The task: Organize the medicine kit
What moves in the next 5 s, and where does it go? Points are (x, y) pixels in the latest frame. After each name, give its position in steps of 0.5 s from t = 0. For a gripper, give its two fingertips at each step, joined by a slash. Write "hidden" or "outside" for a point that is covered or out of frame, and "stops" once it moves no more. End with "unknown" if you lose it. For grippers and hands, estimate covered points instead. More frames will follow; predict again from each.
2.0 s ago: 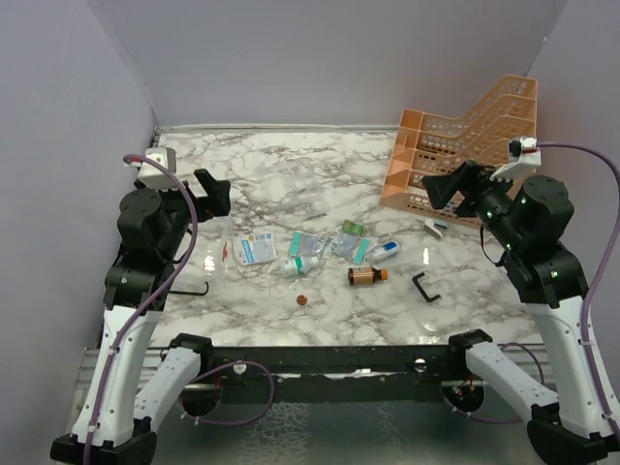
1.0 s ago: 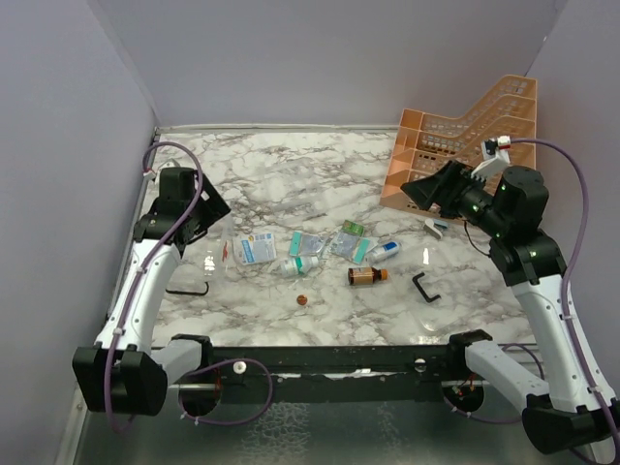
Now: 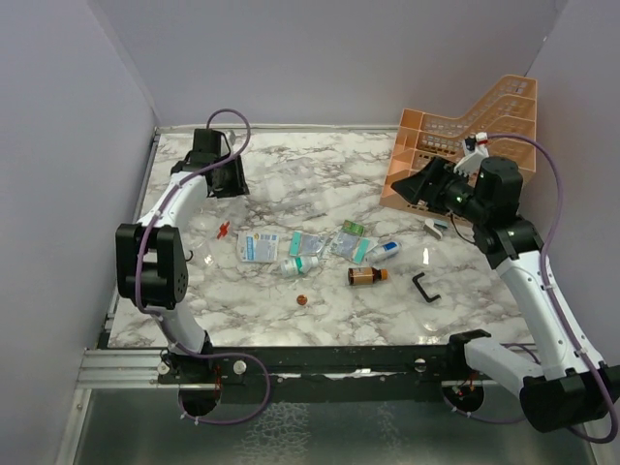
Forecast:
clear first aid box with red cross: (208, 214) (236, 206) stops
blue and white flat packet: (259, 247) (263, 259) (264, 264) stops
robot's left gripper: (240, 193)/(249, 192) (275, 204)/(282, 205) (279, 212)/(292, 217) (287, 192)/(307, 202) (305, 245)/(322, 256) (297, 259)/(310, 267) (292, 263)/(307, 272) (293, 264)/(305, 271) (302, 224)/(315, 232) (262, 188)/(277, 188) (243, 204)/(256, 196)
robot's right gripper: (395, 184)/(414, 190) (392, 185)/(410, 191) (390, 189)/(408, 196) (383, 204)/(398, 213) (385, 217)/(399, 229) (389, 226)/(406, 239) (390, 229)/(408, 243) (394, 230)/(411, 243) (397, 228)/(414, 241) stops

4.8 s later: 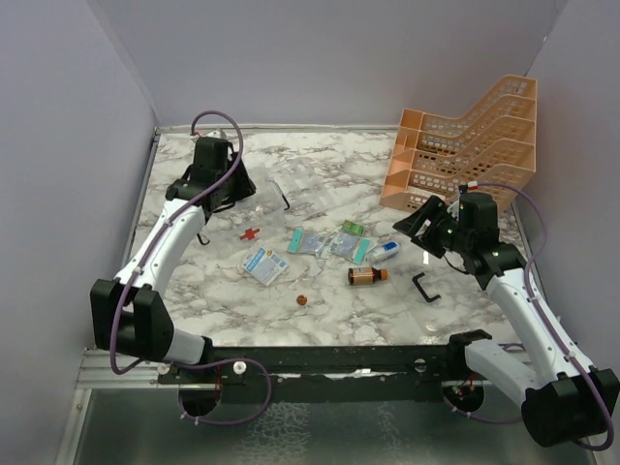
amber bottle with orange cap: (367, 276) (367, 276) (367, 276) (367, 276) (367, 276) (367, 276) (367, 276) (367, 276) (367, 276) (367, 276) (362, 265)
robot's left gripper: (239, 192)/(254, 187) (252, 206)/(263, 197) (265, 218)/(275, 209) (268, 220)/(282, 209) (267, 214)/(282, 205) (288, 178)/(310, 180) (340, 232)/(359, 254) (359, 251)/(372, 269) (362, 268)/(373, 282) (358, 276)/(368, 289) (352, 277)/(360, 287)
robot's right gripper: (397, 225)/(413, 238) (395, 224)/(411, 238) (390, 222)/(405, 235) (389, 219)/(404, 233) (391, 219)/(406, 232) (394, 229)/(408, 243) (415, 236)/(431, 249) (428, 251)/(444, 264) (424, 253)/(442, 267) (423, 254)/(442, 268) (404, 252)/(422, 263)

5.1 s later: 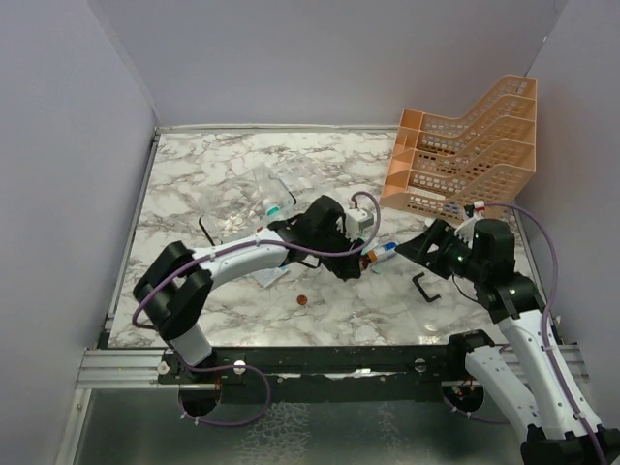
amber bottle with orange cap: (360, 263) (359, 225) (355, 217) (349, 218) (335, 212) (284, 192) (247, 177) hidden (258, 224) stops
robot's left gripper: (351, 266)/(360, 276) (354, 230)/(364, 237) (352, 225)/(362, 230) (349, 226)/(359, 232) (338, 224)/(347, 229) (272, 191)/(285, 187) (250, 202)/(261, 193) (252, 217)/(263, 208) (256, 224)/(267, 216) (264, 219)/(279, 210) (261, 224)/(281, 214)
robot's right gripper: (398, 247)/(415, 257) (379, 218)/(389, 226) (359, 216)/(367, 221) (349, 217)/(354, 220) (346, 207)/(357, 213) (351, 187)/(368, 194) (350, 195)/(367, 202) (349, 200)/(367, 206) (350, 204)/(368, 210) stops

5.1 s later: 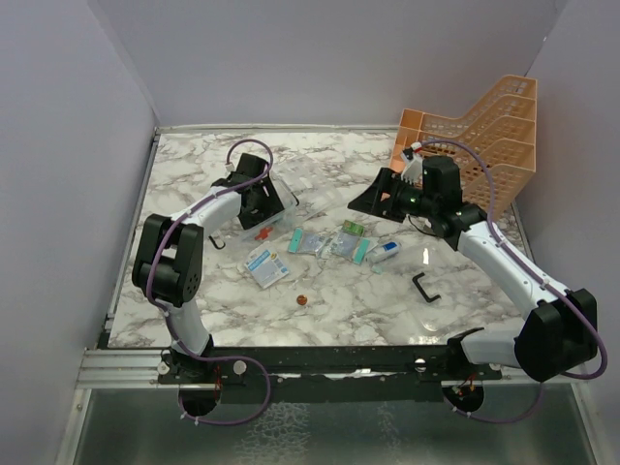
blue and white flat packet: (266, 267) (266, 267) (266, 267) (269, 269) (272, 271) (274, 272) (274, 272) (274, 272) (275, 272) (292, 256) (317, 214)
robot's left gripper: (260, 224)/(281, 214) (254, 222)/(272, 215) (259, 220)/(268, 217) (265, 223)/(271, 220) (271, 226)/(278, 224) (261, 198)/(279, 194) (232, 173)/(258, 170) (227, 177)/(253, 173) (227, 177)/(253, 173) (232, 178)/(259, 175) (272, 174)/(295, 175)
robot's right gripper: (350, 205)/(367, 210) (350, 206)/(367, 212) (351, 208)/(367, 214) (353, 210)/(368, 217) (355, 216)/(371, 223) (347, 226)/(364, 231) (301, 258)/(320, 256) (287, 266)/(302, 266) (285, 266)/(291, 267) (301, 255)/(302, 255) (338, 217)/(339, 217)

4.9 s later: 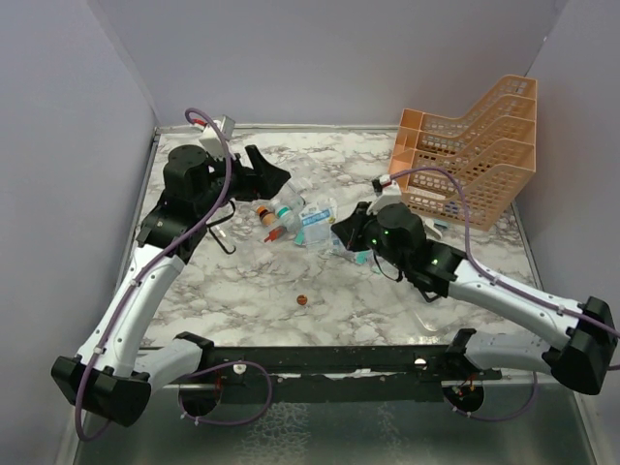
blue and white flat packet: (318, 223) (316, 180) (305, 168) (307, 165) (308, 166) (294, 157) (256, 192) hidden hidden hidden (259, 224)
robot's left gripper: (264, 173)/(289, 173) (300, 187)/(310, 188) (304, 177)/(305, 177) (306, 169)/(307, 169) (304, 169)/(306, 170) (240, 182)/(261, 173) (166, 168)/(191, 152) (163, 164)/(189, 147) (164, 162)/(191, 145) (168, 161)/(195, 146) (187, 162)/(215, 149)
robot's right gripper: (333, 225)/(335, 225) (333, 181)/(335, 181) (318, 178)/(326, 174) (313, 170)/(324, 160) (312, 171)/(313, 169) (295, 163)/(298, 161) (254, 199)/(257, 198) (255, 218)/(258, 217) (255, 219)/(260, 215) (240, 239)/(247, 233) (246, 214)/(255, 210)

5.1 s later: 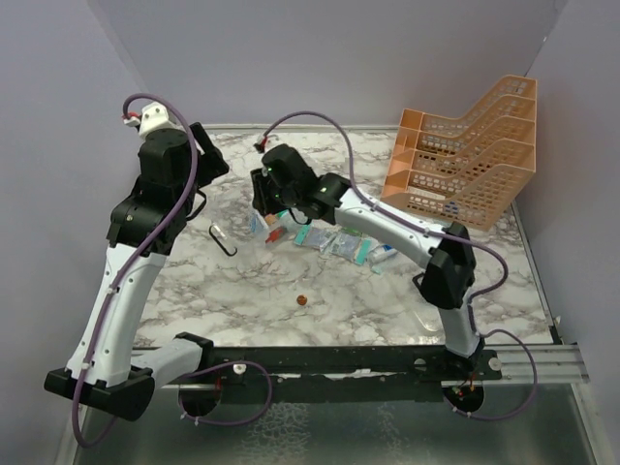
blue and white flat packet: (259, 224) (259, 224) (257, 225) (254, 227) (249, 230) (246, 233) (246, 233) (247, 233) (247, 233) (250, 235) (255, 236)
robot's left gripper: (189, 164)/(218, 151) (260, 190)/(268, 187) (272, 208)/(279, 206) (262, 212)/(270, 211) (244, 226)/(254, 224) (249, 214)/(262, 213) (260, 211)/(272, 208) (268, 214)/(275, 212) (264, 216)/(282, 210) (268, 231)/(284, 224) (281, 230)/(295, 222)
robot's right gripper: (255, 204)/(264, 200) (316, 218)/(324, 218) (322, 219)/(329, 220) (323, 219)/(330, 220) (321, 222)/(328, 222) (325, 228)/(332, 228) (333, 223)/(340, 223) (339, 225)/(346, 225) stops

